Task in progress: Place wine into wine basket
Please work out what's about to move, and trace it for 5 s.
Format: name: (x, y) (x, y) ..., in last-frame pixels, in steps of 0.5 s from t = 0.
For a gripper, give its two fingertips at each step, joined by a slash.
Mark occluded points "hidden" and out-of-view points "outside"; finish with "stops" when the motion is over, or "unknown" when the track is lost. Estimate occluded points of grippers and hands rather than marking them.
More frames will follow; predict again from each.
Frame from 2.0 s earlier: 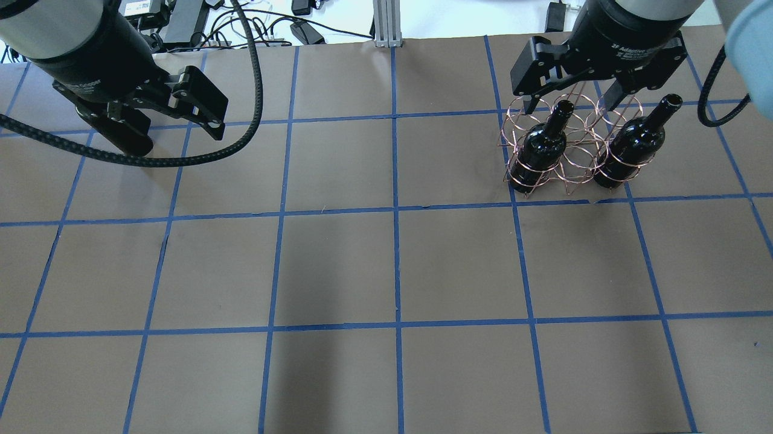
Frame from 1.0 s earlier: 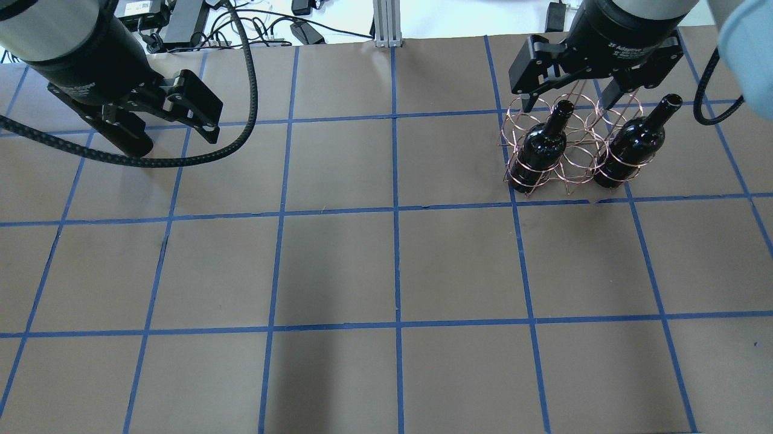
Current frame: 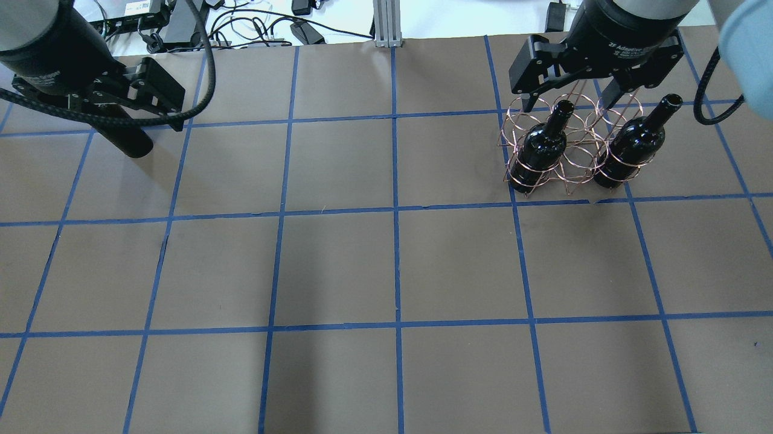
robot's left gripper: (111, 127)/(178, 125) (32, 109)/(92, 102) outside/(44, 84) (1, 85)/(51, 84) (22, 82)/(67, 77) (34, 74)/(78, 70) (55, 76)/(97, 72) (65, 84)/(97, 81) (63, 85)/(95, 83) (72, 89)/(90, 87) (73, 89)/(90, 88)

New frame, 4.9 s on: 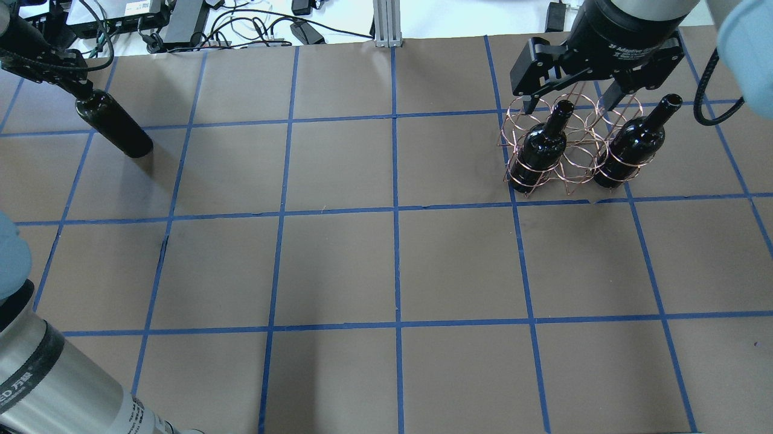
dark wine bottle: (109, 118) (106, 116) (123, 109) (168, 108) (237, 133) (290, 163) (309, 179) (315, 186) (320, 192) (323, 196) (324, 199)
robot's left gripper: (73, 89)/(90, 88) (73, 91)/(88, 89) (76, 79)/(92, 77) (130, 75)/(146, 72) (213, 98)/(230, 94) (264, 132)/(282, 129) (286, 148)/(303, 145) (294, 153)/(311, 150) (300, 157)/(318, 155) (302, 165)/(320, 164) (297, 166)/(322, 164)

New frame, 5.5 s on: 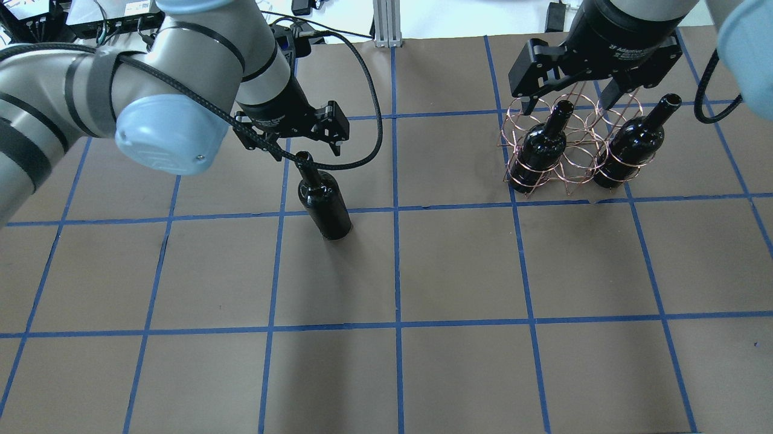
dark wine bottle: (325, 200) (327, 203) (325, 201) (325, 201) (325, 201) (326, 202) (330, 201) (355, 183) (473, 174) (589, 164) (637, 130)
robot's left gripper: (282, 154)/(335, 148) (206, 97)/(266, 88) (94, 92)/(156, 81) (7, 104)/(72, 100) outside/(61, 104) outside/(57, 104) outside/(55, 105) outside/(54, 104) outside/(54, 104) outside/(53, 104) (27, 101)/(97, 97)
robot's right gripper: (527, 106)/(600, 101) (484, 92)/(554, 95) (368, 92)/(431, 97) (293, 125)/(349, 131) (283, 151)/(336, 151) (295, 168)/(331, 166) (306, 170)/(324, 168) (337, 147)/(357, 146) (460, 121)/(484, 120) (604, 102)/(630, 97) (672, 65)/(696, 61)

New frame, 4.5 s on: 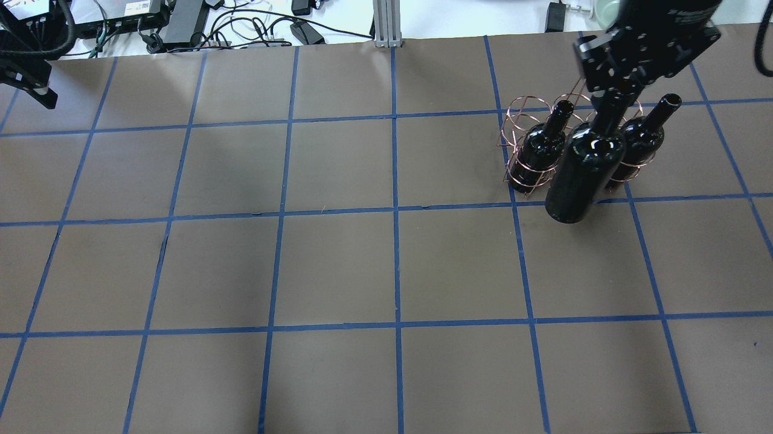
dark wine bottle: (587, 165) (635, 131) (629, 106) (610, 107) (604, 117) (595, 132) (588, 145) stops
robot's left gripper: outside/(52, 104) (24, 101)/(95, 98) (98, 105)/(168, 99) (131, 116)/(200, 109) (140, 122)/(207, 115) (143, 125)/(211, 117) (141, 126)/(209, 118) (139, 125)/(207, 118) (135, 125)/(204, 118) (125, 125)/(195, 119) (125, 126)/(196, 120)
robot's right gripper: (600, 102)/(625, 98) (672, 66)/(696, 62) (655, 44)/(677, 40) (631, 48)/(652, 44) (624, 59)/(643, 55) (611, 80)/(629, 76) (608, 87)/(628, 83) (607, 77)/(653, 66) (598, 80)/(665, 68) (524, 101)/(594, 94) (508, 101)/(577, 97)

